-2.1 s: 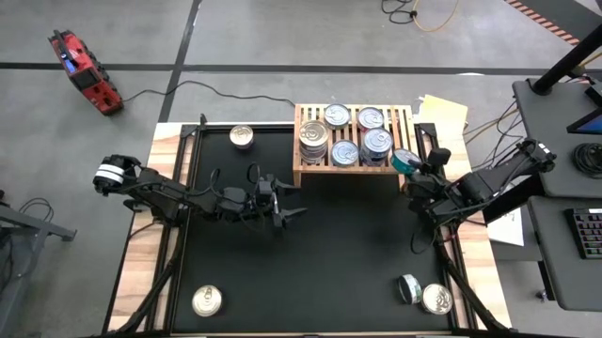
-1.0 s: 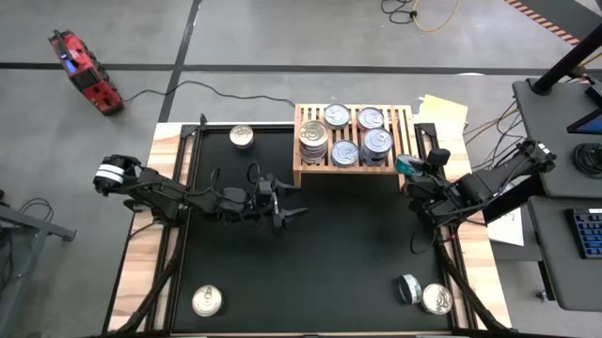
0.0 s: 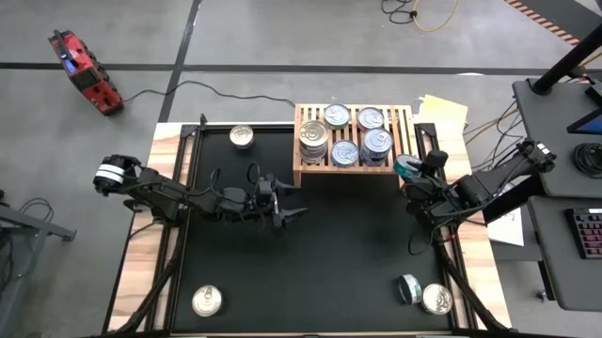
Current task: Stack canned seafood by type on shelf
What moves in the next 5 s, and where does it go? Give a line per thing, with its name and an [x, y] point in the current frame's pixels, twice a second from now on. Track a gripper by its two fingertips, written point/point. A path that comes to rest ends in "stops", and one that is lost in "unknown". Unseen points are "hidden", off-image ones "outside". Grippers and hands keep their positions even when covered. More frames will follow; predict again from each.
teal can with silver lid: [407, 166] [407, 166] [407, 166] [406, 166] [406, 165] [406, 164] [406, 164] [405, 164] [404, 161] [403, 158] [402, 154]
right gripper: [407, 161]/[405, 177] [407, 161]/[405, 177] [406, 161]/[405, 177] [405, 159]/[403, 177] [410, 157]/[401, 177] [413, 158]/[402, 177] [414, 157]/[402, 177] [415, 155]/[401, 176] [413, 152]/[399, 173] [411, 148]/[398, 170] [410, 144]/[396, 168]

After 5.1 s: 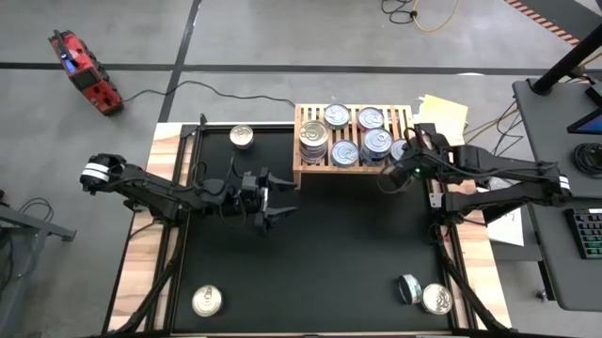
teal can with silver lid: [402, 153] [400, 152] [400, 151] [400, 151] [400, 151] [400, 151] [400, 151] [400, 151] [399, 147] [397, 141] [397, 136]
right gripper: [409, 143]/[396, 167] [400, 141]/[395, 164] [400, 147]/[389, 176] [406, 156]/[383, 188] [411, 155]/[389, 169] [407, 154]/[398, 168] [403, 153]/[406, 167] [403, 149]/[406, 161] [400, 146]/[404, 156] [397, 142]/[401, 152] [397, 139]/[400, 149]

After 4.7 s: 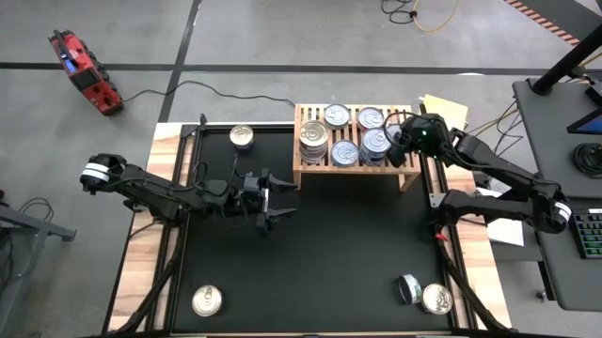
left gripper: [298, 186]/[298, 209] [298, 186]/[298, 209] [298, 186]/[298, 209] [298, 186]/[298, 209] [298, 186]/[298, 209] [299, 189]/[299, 213] [291, 190]/[290, 215] [280, 191]/[279, 215] [270, 192]/[268, 216] [257, 191]/[255, 215] [254, 193]/[252, 216]
right gripper: [396, 140]/[400, 150] [397, 138]/[401, 147] [401, 140]/[404, 148] [398, 142]/[402, 148] [396, 140]/[399, 145] [403, 143]/[405, 149] [395, 155]/[397, 160] [383, 169]/[385, 173] [371, 182]/[373, 185] [364, 193]/[365, 196] [365, 205]/[367, 207]

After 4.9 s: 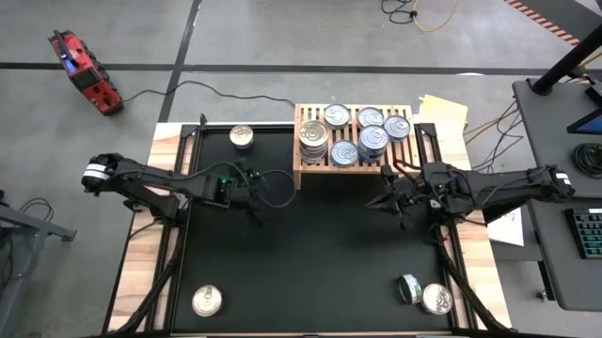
can with gold lid: [207, 300] [207, 300] [207, 300] [207, 300] [207, 300] [208, 300] [219, 279] [229, 262] stops
left gripper: [256, 192]/[254, 215] [247, 197]/[244, 220] [237, 225]/[228, 244] [227, 252]/[213, 269] [216, 280]/[198, 293] [221, 290]/[199, 309] [226, 267]/[218, 290] [230, 248]/[232, 275] [235, 246]/[232, 277] [234, 245]/[222, 274] [233, 246]/[219, 276]
right gripper: [366, 205]/[368, 207] [363, 204]/[365, 207] [359, 203]/[361, 206] [355, 202]/[357, 205] [351, 202]/[353, 205] [351, 207]/[353, 209] [351, 208]/[353, 210] [351, 209]/[353, 212] [340, 214]/[341, 217] [329, 218]/[331, 221] [328, 219]/[330, 221]

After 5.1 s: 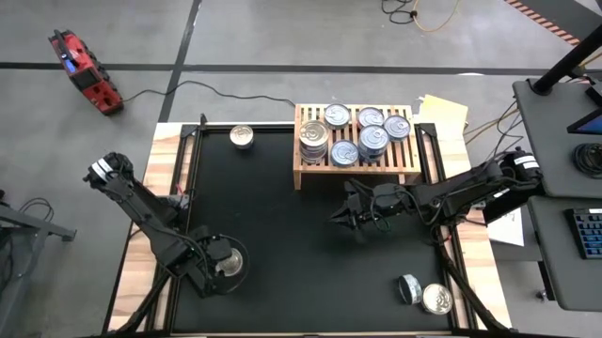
can with gold lid: [229, 262] [229, 262] [229, 262] [236, 255] [239, 253] [239, 253] [239, 253] [239, 253] [243, 252] [251, 250] [254, 249]
left gripper: [232, 246]/[218, 276] [224, 252]/[213, 277] [220, 256]/[219, 273] [227, 252]/[231, 264] [233, 249]/[239, 257] [232, 247]/[237, 254] [222, 246]/[224, 255] [222, 248]/[224, 258] [227, 251]/[230, 258] [230, 260]/[231, 266] [229, 259]/[231, 264]
right gripper: [328, 219]/[330, 222] [326, 220]/[328, 223] [325, 222]/[327, 224] [326, 228]/[328, 231] [313, 233]/[315, 237] [290, 236]/[292, 240] [266, 240]/[268, 245] [251, 247]/[254, 250] [251, 249]/[254, 252] [258, 246]/[261, 251] [261, 244]/[264, 250]

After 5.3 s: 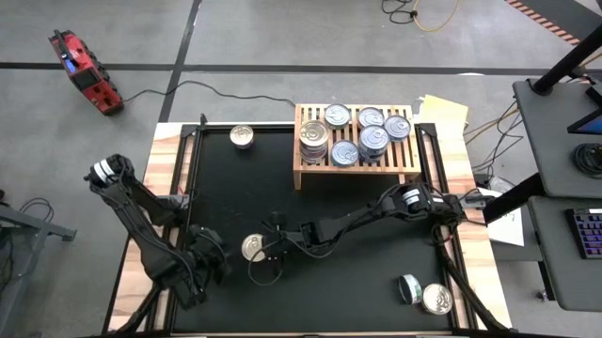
left gripper: [229, 256]/[230, 262] [240, 252]/[241, 256] [243, 251]/[244, 256] [246, 250]/[246, 255] [249, 253]/[248, 256] [252, 255]/[249, 257] [255, 255]/[251, 257] [255, 255]/[252, 257] [258, 254]/[253, 257] [261, 254]/[256, 253] [262, 253]/[258, 248]
right gripper: [262, 243]/[265, 249] [258, 247]/[262, 251] [260, 248]/[265, 251] [262, 248]/[267, 251] [264, 250]/[269, 251] [265, 251]/[270, 252] [266, 252]/[271, 253] [266, 253]/[271, 253] [268, 253]/[273, 254] [274, 252]/[277, 255] [278, 252]/[279, 256]

